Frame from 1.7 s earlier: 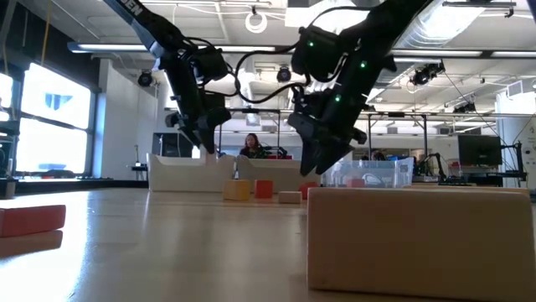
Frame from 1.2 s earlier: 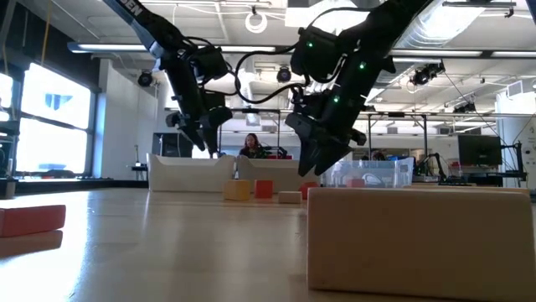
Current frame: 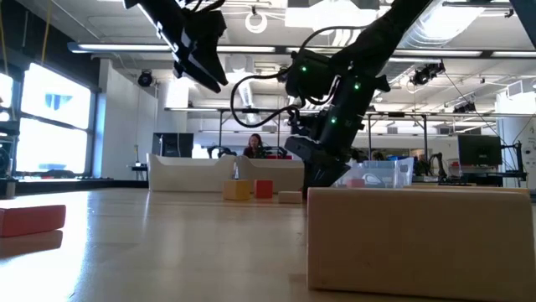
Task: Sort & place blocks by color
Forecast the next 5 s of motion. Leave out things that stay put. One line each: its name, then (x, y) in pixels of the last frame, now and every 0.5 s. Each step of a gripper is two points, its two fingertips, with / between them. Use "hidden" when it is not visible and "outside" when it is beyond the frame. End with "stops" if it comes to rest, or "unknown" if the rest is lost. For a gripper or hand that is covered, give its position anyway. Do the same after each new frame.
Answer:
red block: (310, 190) (322, 186) (341, 148) (357, 126) (369, 133) (376, 152) (381, 168) (383, 185) stops
robot's left gripper: (221, 91)/(227, 84) (222, 87)/(227, 79) (223, 84)/(227, 75) (219, 101)/(225, 92) (218, 114)/(225, 106) (205, 141)/(209, 137) (148, 152)/(148, 149) (88, 152)/(89, 152) (24, 148)/(37, 146) outside outside
robot's right gripper: (308, 197)/(314, 196) (321, 187)/(326, 185) (341, 149)/(347, 146) (356, 129)/(362, 126) (365, 138)/(371, 136) (373, 157)/(379, 155) (376, 171)/(384, 168) (375, 170)/(384, 167) (372, 169)/(380, 165) (357, 141)/(366, 139) (357, 140)/(366, 138)

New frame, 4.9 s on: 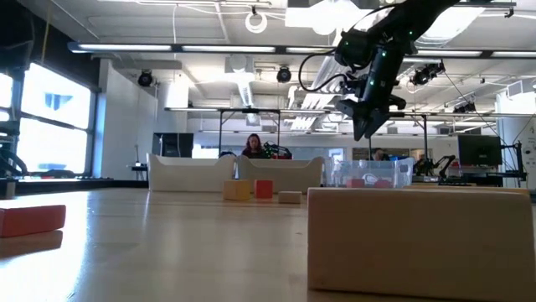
flat yellow block: hidden hidden hidden hidden hidden (57, 160) (165, 135) (222, 123) (239, 106) (248, 98) (256, 125)
robot's left gripper: outside outside outside outside outside (69, 160)/(78, 159) (170, 138)/(176, 137) (222, 127)/(227, 125) (246, 101)/(250, 98) (250, 98)/(253, 96) (263, 123)/(267, 121)
robot's right gripper: (357, 140)/(366, 138) (358, 141)/(366, 139) (358, 141)/(367, 139) (359, 141)/(368, 139) (354, 141)/(363, 138) (344, 139)/(350, 139) (339, 135)/(346, 137) (337, 131)/(345, 134) (332, 125)/(340, 130) (328, 124)/(337, 128) (324, 122)/(334, 126)

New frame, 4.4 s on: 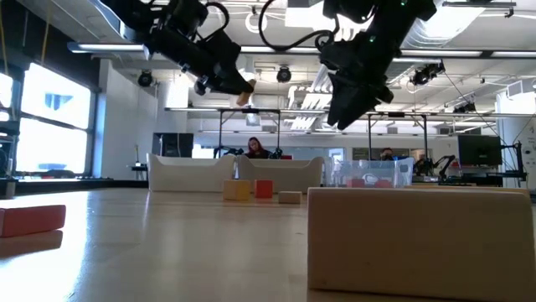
flat yellow block: (246, 92) (255, 120) (261, 145) (259, 154) hidden hidden hidden hidden hidden hidden hidden
robot's left gripper: (248, 93)/(252, 90) (260, 118)/(264, 116) (262, 147)/(266, 146) (258, 153)/(264, 152) (254, 147)/(265, 144) (241, 110)/(251, 104) (229, 91)/(240, 85) (227, 93)/(239, 86) (204, 107)/(216, 100) stops
robot's right gripper: (330, 125)/(339, 129) (324, 122)/(334, 126) (324, 122)/(334, 126) (324, 121)/(333, 126) (329, 111)/(336, 118) (336, 62)/(335, 85) outside/(343, 20) outside (373, 10)/(338, 76) (438, 87)/(376, 141) (471, 175)/(391, 199)

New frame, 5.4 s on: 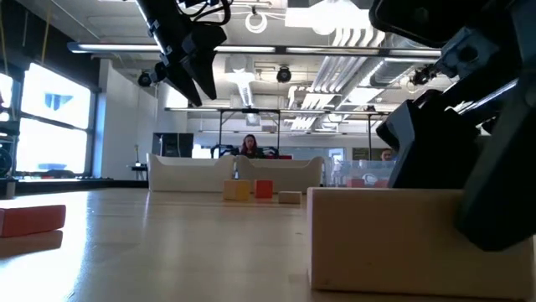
rectangular natural wooden block: (420, 242) (364, 222) (300, 134) (271, 80) (266, 71) (261, 68) (258, 64) (255, 67) (237, 89) (224, 111) (218, 134)
robot's left gripper: (201, 105)/(214, 99) (203, 104)/(213, 100) (209, 102)/(209, 96) (217, 95)/(209, 92) (243, 74)/(237, 70) (251, 69)/(246, 63) (251, 68)/(249, 62) (253, 63)/(252, 59) (238, 81)/(237, 79) (211, 114)/(212, 114) (201, 125)/(205, 125)
robot's right gripper: (465, 243)/(387, 243) (383, 233)/(364, 234) (298, 116)/(295, 127) (277, 77)/(279, 84) (272, 72)/(274, 75) (267, 70)/(267, 73) (262, 63)/(263, 66) (263, 63)/(264, 68) (283, 92)/(287, 99) (332, 114)/(331, 126) (409, 137)/(406, 144)

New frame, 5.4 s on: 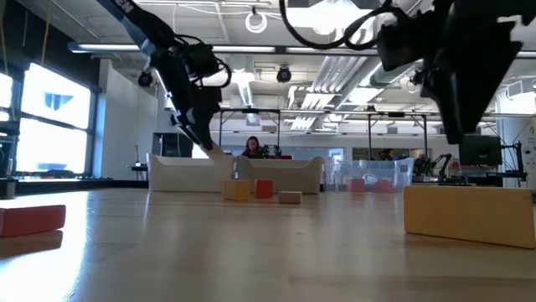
robot's right gripper: (469, 134)/(457, 143) outside outside outside outside outside outside outside outside outside (457, 165)/(458, 162)

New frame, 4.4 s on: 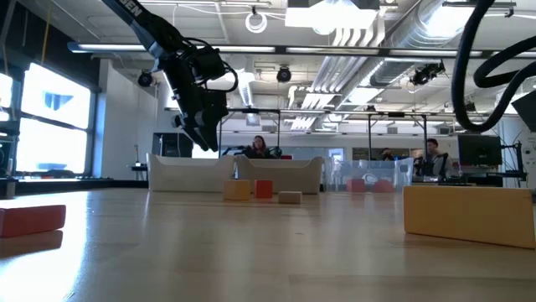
red block: hidden (473, 159) (413, 138) (384, 133) (376, 145) (378, 169) (377, 183) stops
yellow cube: (236, 190) (236, 190) (236, 190) (236, 190) (236, 190) (236, 190) (236, 190) (236, 190) (236, 190) (237, 187) (246, 172)
robot's left gripper: (207, 150)/(216, 151) (206, 154)/(211, 155) (213, 145)/(217, 145) (218, 142)/(226, 139) (219, 141)/(230, 136) (218, 140)/(231, 134) (221, 149)/(234, 143) (228, 173)/(242, 170) (235, 195)/(248, 196) (238, 193)/(243, 195) (244, 181)/(249, 182)
robot's right gripper: outside (481, 175)/(480, 171) (406, 145)/(410, 141) (384, 140)/(389, 137) (369, 150)/(375, 149) (373, 166)/(380, 165) (370, 166)/(382, 164) (366, 155)/(379, 154) (364, 147)/(377, 147) (351, 145)/(363, 148) (342, 138)/(354, 144)

